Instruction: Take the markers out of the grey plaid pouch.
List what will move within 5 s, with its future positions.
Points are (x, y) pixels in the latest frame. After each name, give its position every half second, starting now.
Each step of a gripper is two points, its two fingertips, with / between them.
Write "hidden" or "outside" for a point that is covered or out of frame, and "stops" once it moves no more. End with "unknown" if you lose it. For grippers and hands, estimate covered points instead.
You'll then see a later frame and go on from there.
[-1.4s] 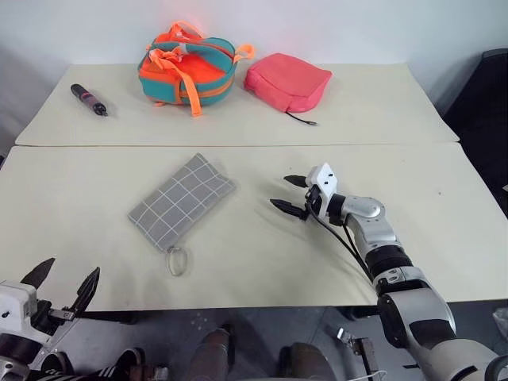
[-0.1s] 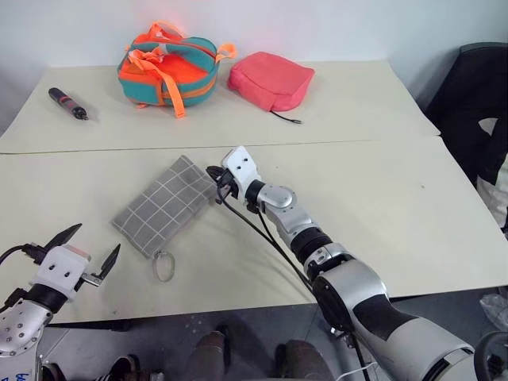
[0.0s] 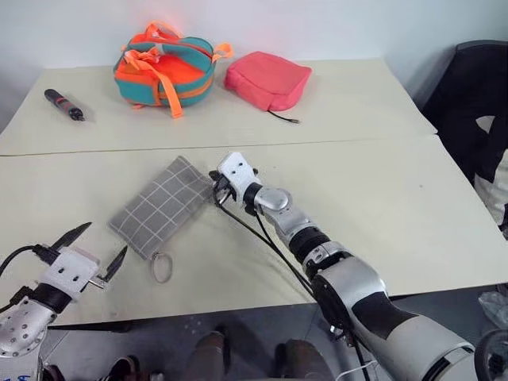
grey plaid pouch: (163, 207) (160, 208) (157, 209) (156, 208) (156, 206) (156, 203) (204, 197) (218, 195) (217, 202) stops
left gripper: (91, 222)/(127, 245) (96, 226)/(128, 251) (100, 229)/(130, 256) (108, 230)/(131, 255) (122, 230)/(132, 246) (135, 229)/(134, 237) (181, 219)/(179, 227) (195, 215)/(193, 223) (197, 227)/(195, 234) (195, 230)/(193, 236) (192, 231)/(191, 235)
right gripper: (210, 173)/(214, 193) (208, 178)/(210, 194) (206, 183)/(206, 194) (203, 184)/(202, 194) (201, 181)/(198, 192) (200, 177)/(194, 190) (217, 221)/(206, 239) (216, 236)/(205, 247) (233, 217)/(228, 224) (256, 187)/(252, 194) (280, 154)/(276, 165)

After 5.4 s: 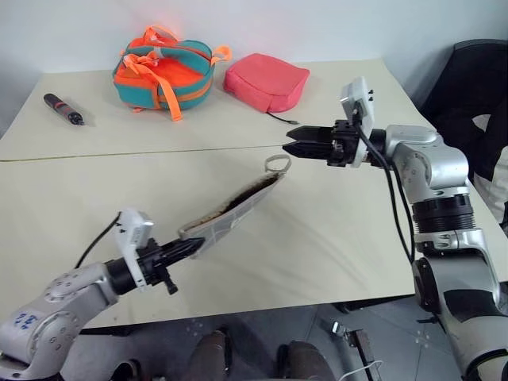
grey plaid pouch: (231, 211) (236, 207) (242, 203) (247, 198) (252, 201) (254, 205) (252, 203) (251, 207) (250, 210) (249, 211) (246, 214)
left gripper: (204, 237)/(203, 241) (213, 232)/(212, 236) (222, 227)/(221, 231) (230, 222)/(229, 226) (235, 221)/(235, 225) (243, 218)/(241, 222) (230, 213)/(232, 218) (233, 218)/(234, 224) (235, 224)/(236, 229) (234, 227)/(235, 232) (229, 231)/(230, 236)
right gripper: (286, 134)/(282, 147) (276, 149)/(273, 159) (267, 164)/(265, 172) (253, 174)/(252, 179) (251, 187)/(250, 193) (248, 201)/(249, 208) (274, 192)/(274, 199) (261, 196)/(262, 206) (248, 200)/(249, 212) (243, 201)/(244, 213) (238, 207)/(239, 219)

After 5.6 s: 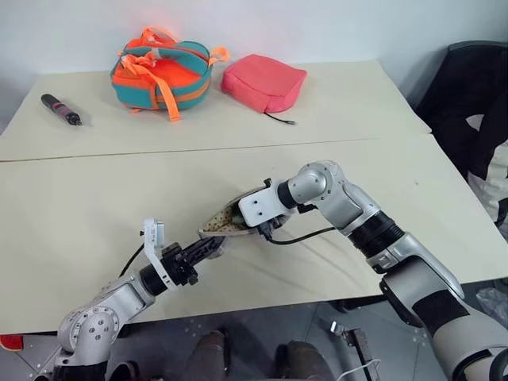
grey plaid pouch: (242, 217) (240, 210) (236, 201) (231, 196) (234, 196) (238, 197) (245, 201) (251, 208) (260, 223) (261, 227) (262, 227)
green highlighter: (242, 219) (243, 179) (245, 128) (291, 148) (312, 189) (317, 198) (316, 198) hidden hidden hidden (315, 200)
left gripper: (223, 236)/(224, 240) (218, 230)/(219, 235) (212, 224)/(211, 228) (209, 221)/(209, 226) (213, 221)/(213, 226) (219, 222)/(219, 226) (228, 224)/(228, 228) (237, 229)/(238, 234) (237, 236)/(237, 240) (239, 238)/(238, 242) (240, 239)/(239, 243)
right gripper: (232, 214)/(234, 225) (237, 172)/(236, 188) (243, 119)/(238, 143) (285, 130)/(281, 153) (300, 155)/(297, 181) (252, 146)/(252, 162) (239, 186)/(238, 197) (240, 206)/(243, 217) (251, 213)/(256, 226) (251, 220)/(256, 232) (250, 224)/(255, 234)

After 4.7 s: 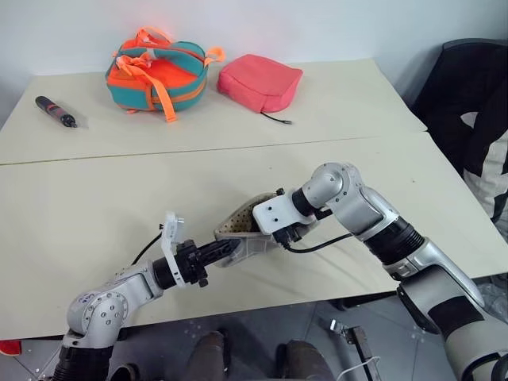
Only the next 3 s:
grey plaid pouch: (261, 227) (263, 227) (241, 202) (213, 171) (193, 167) (188, 180) (189, 182)
red and black marker: hidden hidden hidden (215, 105) (240, 161) (266, 206) (262, 198)
left gripper: (240, 239)/(239, 243) (240, 240)/(240, 244) (219, 219)/(218, 223) (191, 194)/(192, 198) (168, 191)/(170, 196) (160, 201)/(173, 213) (158, 193)/(184, 215)
right gripper: (249, 222)/(255, 234) (250, 225)/(255, 234) (235, 173)/(235, 187) (217, 109)/(210, 128) (229, 151)/(223, 162) (251, 202)/(249, 221) (247, 191)/(248, 227)

